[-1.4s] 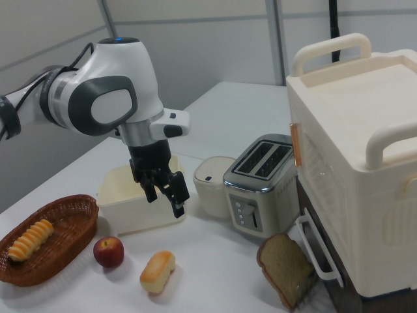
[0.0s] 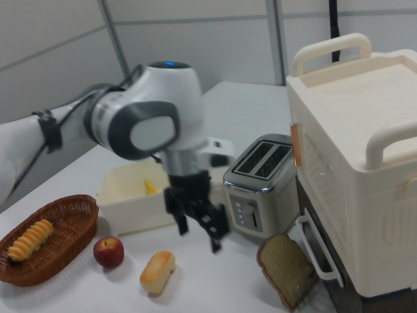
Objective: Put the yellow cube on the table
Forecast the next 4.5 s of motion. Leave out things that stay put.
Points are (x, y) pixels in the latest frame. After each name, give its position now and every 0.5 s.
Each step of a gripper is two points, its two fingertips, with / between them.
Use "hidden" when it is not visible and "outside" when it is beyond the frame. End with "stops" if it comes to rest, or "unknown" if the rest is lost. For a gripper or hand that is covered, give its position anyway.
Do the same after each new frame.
yellow cube: hidden hidden hidden hidden hidden (180, 284) (183, 280) (187, 274) (200, 278) (210, 281)
gripper: (216, 251)/(186, 235) outside/(230, 293) outside outside outside outside/(190, 303) (184, 278)/(166, 271) (198, 278)/(182, 272) (204, 258)/(180, 247) (196, 225)/(172, 214)

